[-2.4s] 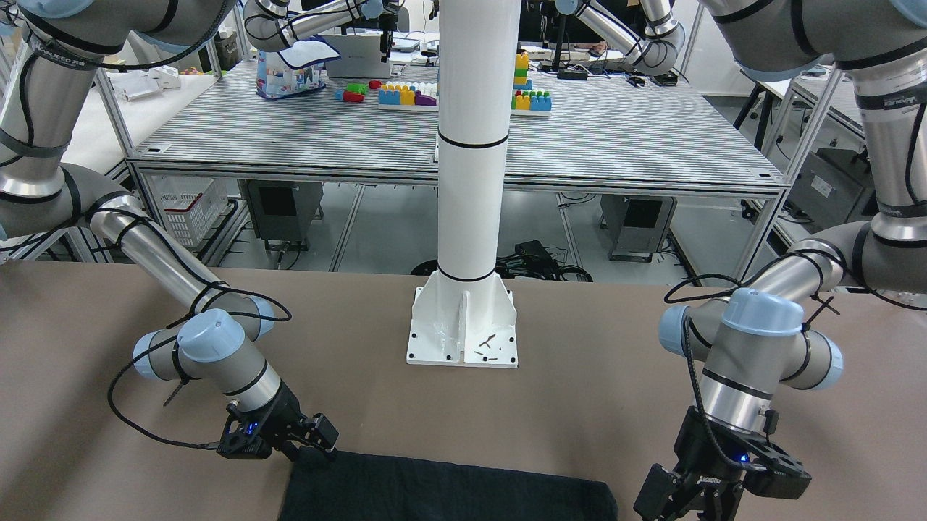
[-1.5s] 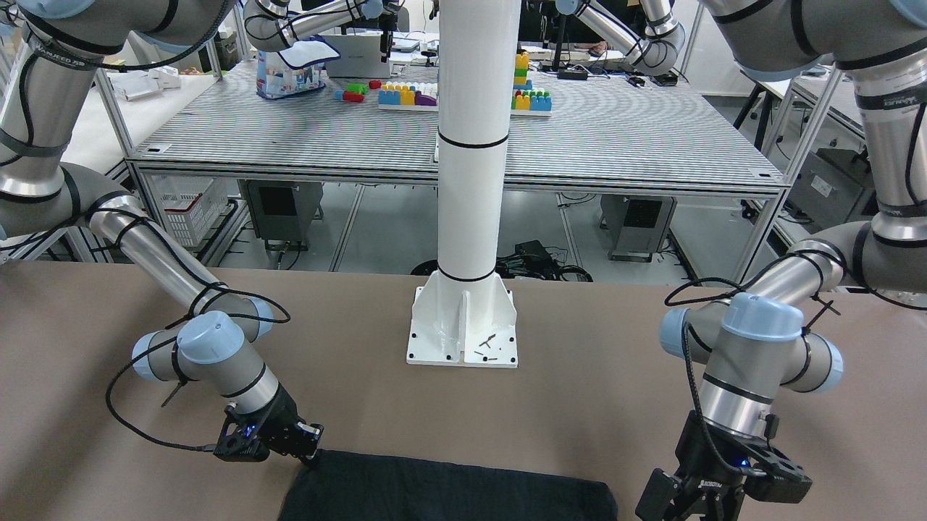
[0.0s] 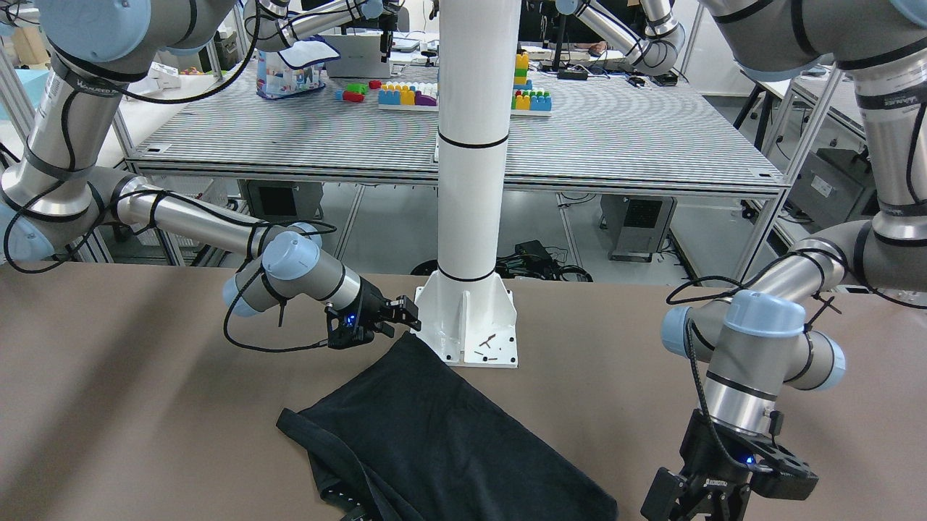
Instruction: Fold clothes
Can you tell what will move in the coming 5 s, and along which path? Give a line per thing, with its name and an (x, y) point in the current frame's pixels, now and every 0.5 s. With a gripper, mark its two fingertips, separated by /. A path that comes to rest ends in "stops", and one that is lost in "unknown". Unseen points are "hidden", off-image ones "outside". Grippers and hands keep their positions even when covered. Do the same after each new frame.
left gripper: (394, 336)/(420, 329) (354, 375)/(390, 367) (318, 410)/(363, 401) (314, 418)/(360, 408) (309, 425)/(357, 414) (306, 429)/(355, 418) (305, 430)/(354, 419) (304, 431)/(353, 421) (307, 431)/(355, 421) (311, 431)/(358, 421) (311, 444)/(362, 433)
right gripper: (653, 520)/(716, 520) (623, 502)/(677, 505) (596, 485)/(641, 491) (588, 486)/(632, 494) (580, 487)/(623, 496) (580, 487)/(615, 496) (586, 486)/(608, 492) (592, 485)/(600, 488) outside outside outside

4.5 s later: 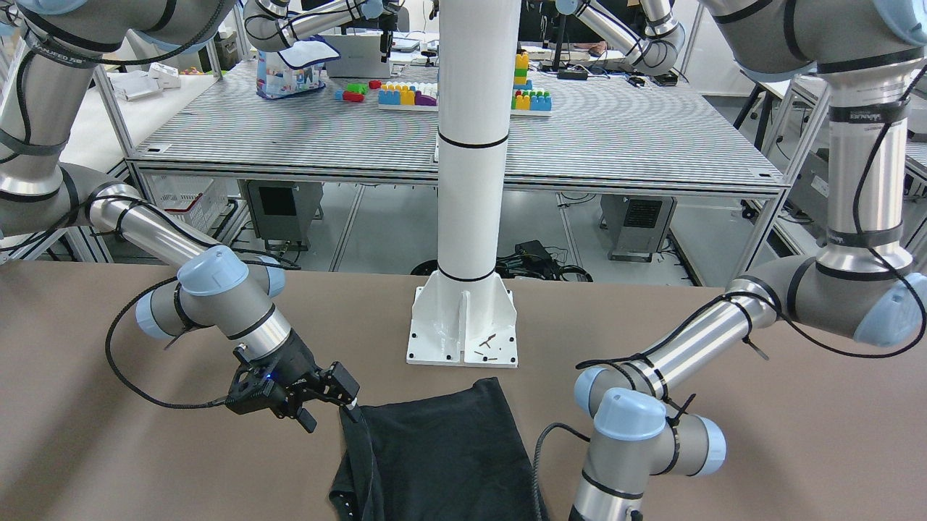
left gripper: (311, 431)/(358, 421) (311, 445)/(362, 433) (310, 458)/(367, 445) (310, 469)/(371, 454) outside outside outside outside outside outside outside

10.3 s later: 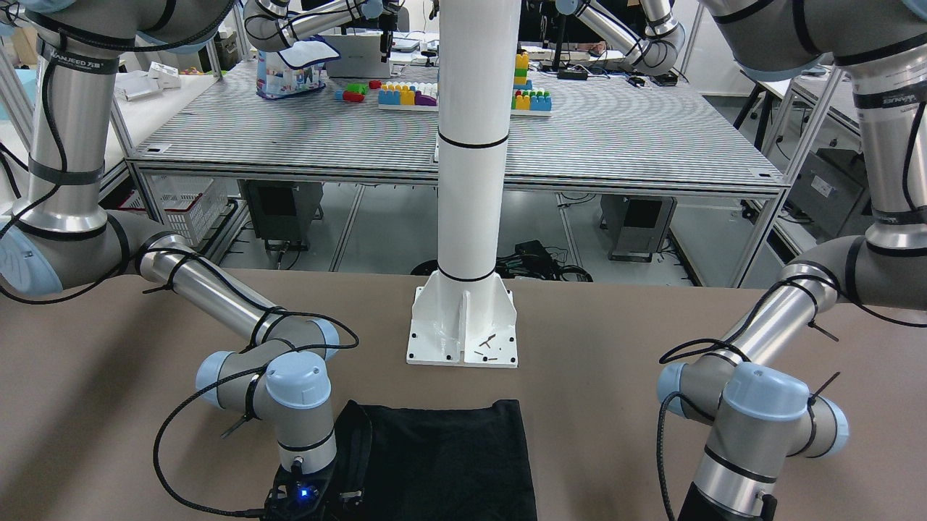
left gripper: outside outside (249, 520)/(297, 520) (288, 509)/(345, 500) (288, 493)/(343, 486) (284, 477)/(337, 473) (298, 459)/(351, 452) (334, 464)/(385, 451) (349, 473)/(398, 457) (334, 483)/(381, 466) (330, 476)/(373, 462)

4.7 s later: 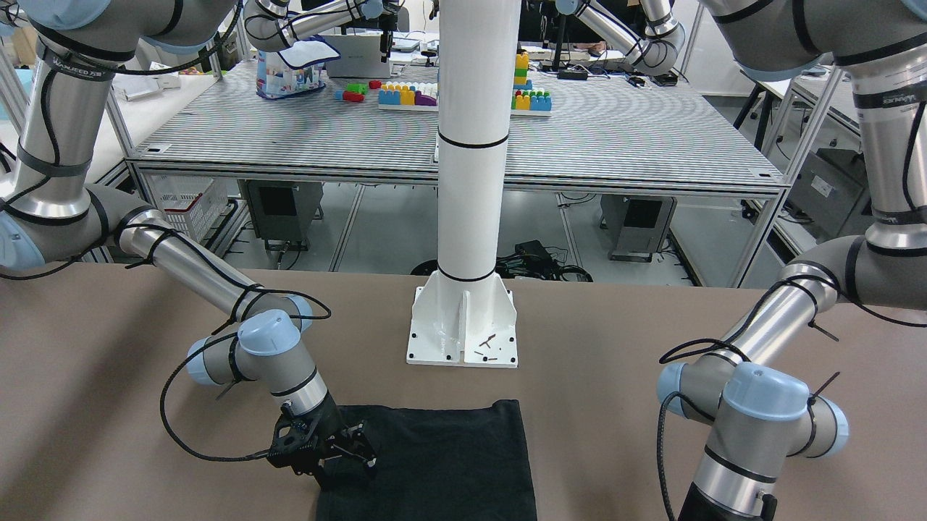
black garment: (429, 466) (429, 466) (429, 466) (429, 466) (429, 466) (434, 467) (444, 468) stops
left gripper: (327, 488)/(372, 470) (332, 466)/(373, 454) (337, 444)/(374, 438) (344, 429)/(379, 427) (354, 422)/(389, 423) (370, 419)/(397, 421) (391, 421)/(404, 420) (400, 421)/(407, 420) stops
right gripper: outside outside outside outside outside outside outside outside outside (541, 464)/(579, 467) (530, 442)/(567, 445)

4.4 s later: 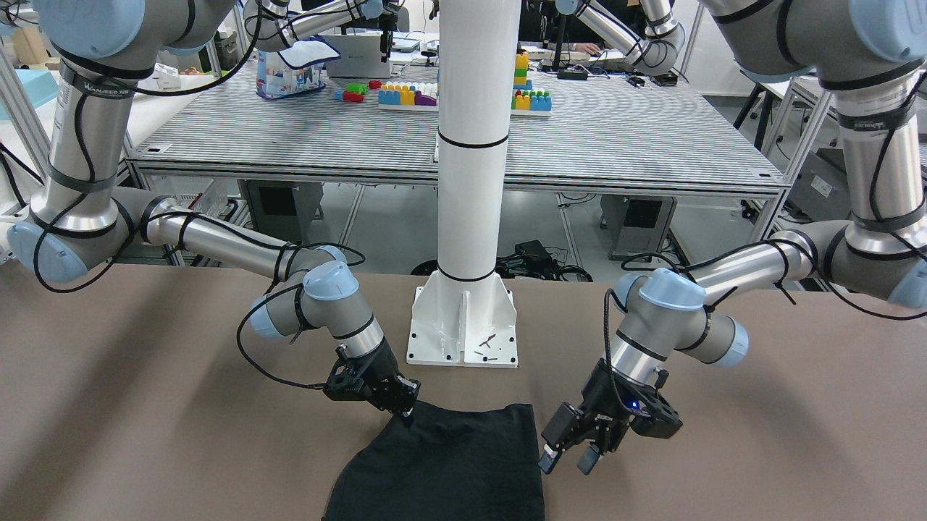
black garment: (448, 469) (448, 469) (448, 469) (448, 469) (448, 469) (446, 466) (442, 454) (437, 442) (433, 434) (431, 442) (429, 453)
left gripper: (404, 421)/(411, 420) (404, 419)/(411, 417) (403, 416)/(410, 414) (403, 414)/(410, 411) (403, 414)/(410, 411) (402, 408)/(410, 405) (401, 385)/(408, 383) (399, 363)/(407, 361) (397, 348)/(404, 346) (389, 367)/(397, 366) (379, 393)/(387, 391)
right gripper: (543, 469)/(582, 472) (533, 447)/(570, 450) (522, 426)/(558, 429) (512, 404)/(546, 407) (513, 402)/(533, 405) (515, 396)/(524, 399) (519, 373)/(527, 376) (523, 349)/(530, 352) (526, 334)/(533, 337) (526, 358)/(533, 361) (524, 389)/(531, 392)

